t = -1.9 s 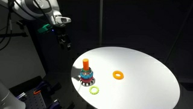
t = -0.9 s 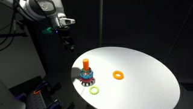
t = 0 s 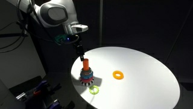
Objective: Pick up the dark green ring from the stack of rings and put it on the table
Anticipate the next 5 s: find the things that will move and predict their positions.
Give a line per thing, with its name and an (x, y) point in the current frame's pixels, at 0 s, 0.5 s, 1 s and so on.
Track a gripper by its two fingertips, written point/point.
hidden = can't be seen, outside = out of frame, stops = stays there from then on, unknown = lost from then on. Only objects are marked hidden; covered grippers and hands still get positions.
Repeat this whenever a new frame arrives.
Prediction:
gripper: (83, 61)/(79, 57) (85, 64)/(82, 59) (86, 66)/(84, 60) (85, 69)/(83, 62) (86, 70)/(83, 64) (87, 71)/(85, 65) (87, 71)/(85, 64) (86, 70)/(84, 64) (85, 71)/(83, 64) (84, 72)/(83, 65) (85, 73)/(83, 66)

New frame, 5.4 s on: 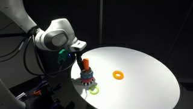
dark green ring: (87, 70) (87, 70) (88, 70) (89, 70) (90, 69) stops
ring stacking toy with orange post: (87, 74) (87, 74) (88, 74) (89, 74) (90, 74) stops
gripper: (85, 73)/(83, 66) (86, 73)/(84, 66) (87, 72)/(86, 67) (89, 70)/(88, 66) (89, 70)/(88, 66) (90, 69)/(89, 65) (90, 70)/(88, 63) (90, 71)/(89, 64) (90, 72)/(89, 65) (90, 73)/(88, 65) (89, 74)/(88, 66)

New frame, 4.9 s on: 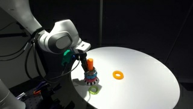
dark green ring: (91, 70) (92, 70) (92, 68) (92, 65) (92, 61) (95, 54) (99, 55) (101, 65) (99, 76) (96, 83) (94, 90)
gripper: (90, 74)/(88, 66) (90, 73)/(89, 67) (90, 72)/(89, 67) (91, 70)/(90, 64) (90, 65)/(90, 60) (92, 58)/(92, 53) (97, 58)/(96, 52) (99, 70)/(99, 64) (96, 82)/(96, 75) (95, 89)/(93, 82) (95, 90)/(93, 83)

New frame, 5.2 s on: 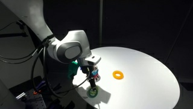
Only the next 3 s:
gripper: (95, 90)/(92, 82) (91, 89)/(87, 81) (86, 83)/(81, 76) (83, 70)/(77, 64) (84, 55)/(78, 51) (85, 45)/(78, 42) (85, 45)/(78, 41)

